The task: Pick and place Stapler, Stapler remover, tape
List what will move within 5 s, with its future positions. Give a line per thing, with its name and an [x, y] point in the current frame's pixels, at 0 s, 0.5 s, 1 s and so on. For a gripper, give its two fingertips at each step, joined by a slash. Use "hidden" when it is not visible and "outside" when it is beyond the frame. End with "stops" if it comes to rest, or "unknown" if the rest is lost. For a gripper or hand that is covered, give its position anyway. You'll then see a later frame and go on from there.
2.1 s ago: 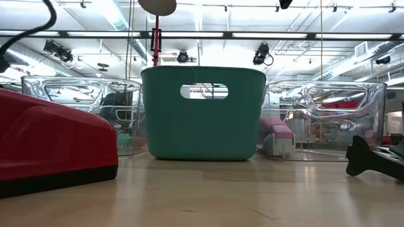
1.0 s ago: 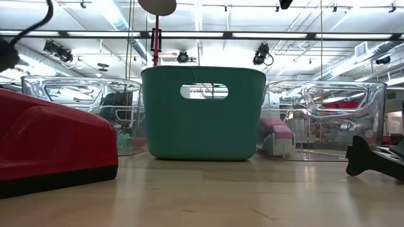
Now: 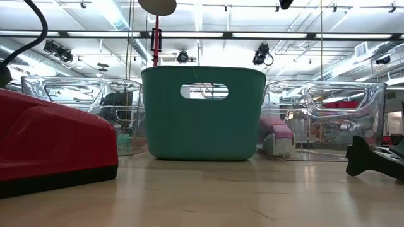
pale green staple remover: hidden hidden hidden hidden hidden hidden hidden hidden hidden [61, 50] [73, 66]
robot's left gripper: outside outside outside outside outside outside outside outside outside [44, 46]/[44, 46] [88, 52]/[88, 52]

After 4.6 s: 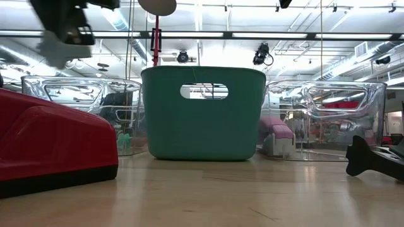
pale green staple remover: [61, 50] [76, 70] [90, 90] [104, 110] [119, 110] [121, 122] [124, 134] [126, 144] stops
robot's left gripper: [61, 45]/[61, 45] [91, 54]/[91, 54] [91, 75]/[91, 75] [101, 98]/[101, 98] [115, 99]/[115, 99] [117, 101]/[114, 98] [124, 96]/[120, 88] [135, 80]/[132, 66] [126, 68]/[117, 45] [129, 15]/outside outside

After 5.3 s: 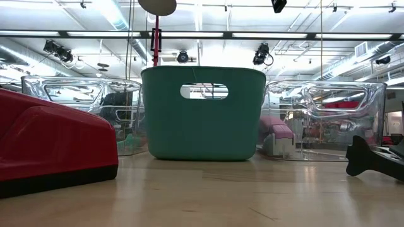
red stapler: [47, 144] [47, 144] [47, 144] [47, 144] [47, 144] [48, 142] [51, 139] [129, 57] [188, 6] [201, 11] [214, 15]
robot's left gripper: outside outside outside outside outside outside outside outside outside outside [202, 15]/outside

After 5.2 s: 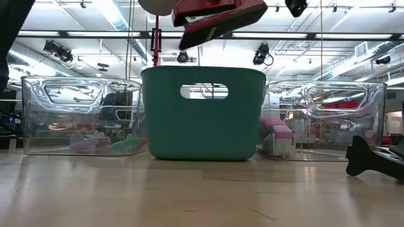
red stapler: [219, 17] [223, 16] [227, 15] [230, 16] [233, 17] [236, 18] [250, 27] [279, 50] [301, 73] [313, 92] [326, 112]
robot's left gripper: [210, 16]/outside [213, 17]/[217, 1] [215, 16]/[220, 1] [217, 16]/[222, 0] [218, 15]/outside [220, 15]/outside [223, 15]/outside outside outside stops
robot's right gripper: outside outside/[257, 1] outside/[243, 13] outside/[242, 11] outside/[246, 7] outside/[248, 9] [269, 5]/[258, 20] [292, 20]/[281, 30] [329, 30]/[311, 39] [340, 37]/[318, 42] [347, 75]/[323, 79]

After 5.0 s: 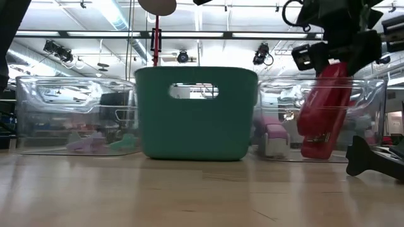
red stapler: [326, 112] [318, 116] [311, 119] [311, 119] [311, 119] [309, 120] [301, 127] [306, 143] stops
robot's left gripper: outside outside outside outside outside outside outside outside outside outside [208, 27]/[213, 7]
robot's right gripper: [347, 75]/[323, 79] [333, 82]/[308, 88] [325, 66]/[303, 74] [346, 66]/[331, 75] [350, 75]/[349, 75] [349, 100]/[349, 100] [310, 96]/[310, 96] [305, 94]/[305, 94] [313, 69]/[313, 69] [320, 20]/[320, 20] [345, 6]/[345, 6]

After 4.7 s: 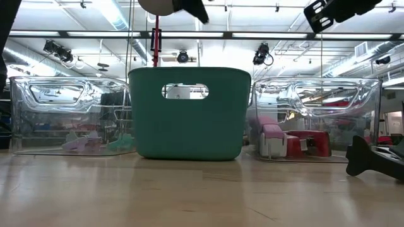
robot's left gripper: [205, 23]/[211, 3] [203, 11]/outside outside outside outside outside stops
robot's right gripper: [325, 15]/[325, 15] [358, 11]/[358, 11] [365, 44]/[365, 44] [375, 75]/[370, 75] outside/[391, 65] outside outside/[400, 101] outside/[400, 131] outside outside outside

